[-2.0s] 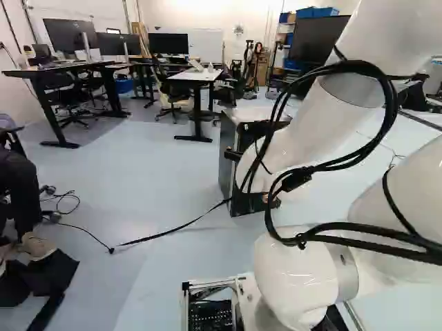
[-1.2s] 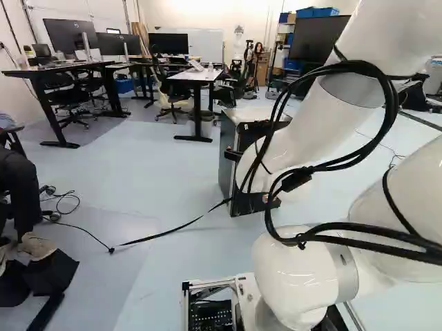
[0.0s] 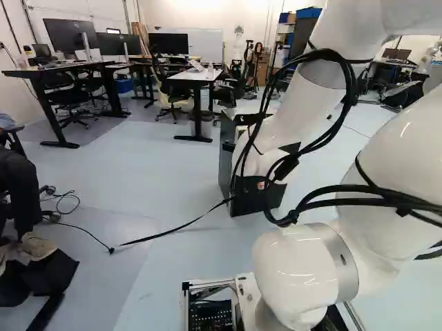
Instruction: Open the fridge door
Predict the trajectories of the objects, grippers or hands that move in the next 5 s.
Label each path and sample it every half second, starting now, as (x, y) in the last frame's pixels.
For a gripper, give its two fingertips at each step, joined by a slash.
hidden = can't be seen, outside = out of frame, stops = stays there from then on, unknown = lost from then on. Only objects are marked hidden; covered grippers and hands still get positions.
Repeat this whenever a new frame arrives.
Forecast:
robot gripper: (249, 139)/(276, 138) (248, 135)/(274, 136) (248, 133)/(271, 137) (249, 132)/(269, 138) (251, 131)/(266, 140) (253, 131)/(264, 142) (257, 130)/(262, 143) (259, 127)/(261, 142) (261, 125)/(261, 140) stops

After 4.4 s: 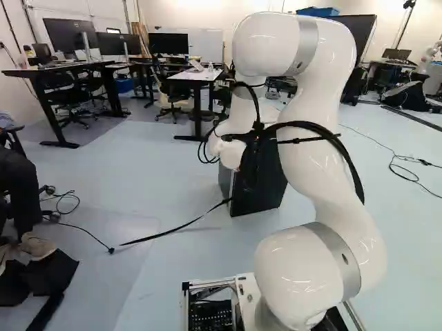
black mini fridge door: (262, 168) (262, 168) (262, 168) (262, 168) (262, 168) (262, 168) (265, 171) (271, 179) (278, 185) (284, 188) (286, 189)
black strap: (175, 229) (175, 229) (175, 229) (175, 229) (175, 229) (175, 229) (177, 229) (179, 230) (184, 237) (188, 246) (189, 245)
robot gripper: (261, 124)/(260, 139) (261, 124)/(260, 138) (261, 123)/(260, 137) (261, 123)/(260, 137) (262, 124)/(261, 135) (263, 125)/(263, 133) (268, 130)/(267, 136) (275, 140)/(274, 145) (284, 149)/(283, 155) (292, 154)/(291, 160) (294, 154)/(294, 159)

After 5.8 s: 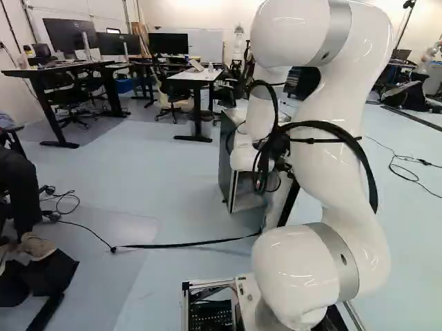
black mini fridge door: (289, 190) (293, 190) (298, 191) (300, 191) (302, 191) (308, 189) (314, 187) stops
black strap: (191, 244) (196, 245) (201, 247) (203, 247) (204, 246) (212, 248) (220, 248) (224, 250) (230, 253) stops
thin black cord: (70, 217) (71, 217) (73, 217) (73, 217) (73, 217) (77, 216) (80, 215) (82, 216) (87, 221) stops
robot gripper: (298, 152)/(298, 158) (305, 152)/(304, 158) (312, 152)/(311, 157) (314, 150)/(313, 157) (315, 149)/(314, 157) (322, 144)/(321, 154) (327, 140)/(326, 152) (329, 139)/(328, 151) stops

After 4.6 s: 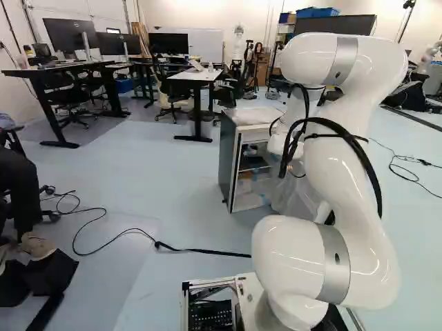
robot gripper: (329, 139)/(329, 151) (331, 136)/(330, 150) (328, 138)/(327, 153) (325, 141)/(324, 157) (317, 146)/(316, 162) (314, 146)/(314, 163) (310, 146)/(312, 163) (306, 146)/(310, 163) (296, 145)/(308, 160) (282, 145)/(301, 154) (268, 144)/(293, 148)

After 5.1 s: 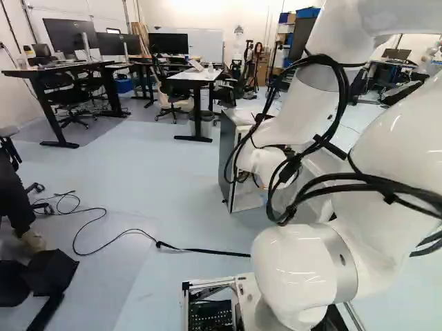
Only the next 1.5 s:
robot gripper: (264, 143)/(290, 147) (260, 144)/(287, 145) (256, 146)/(285, 145) (255, 148)/(284, 146)

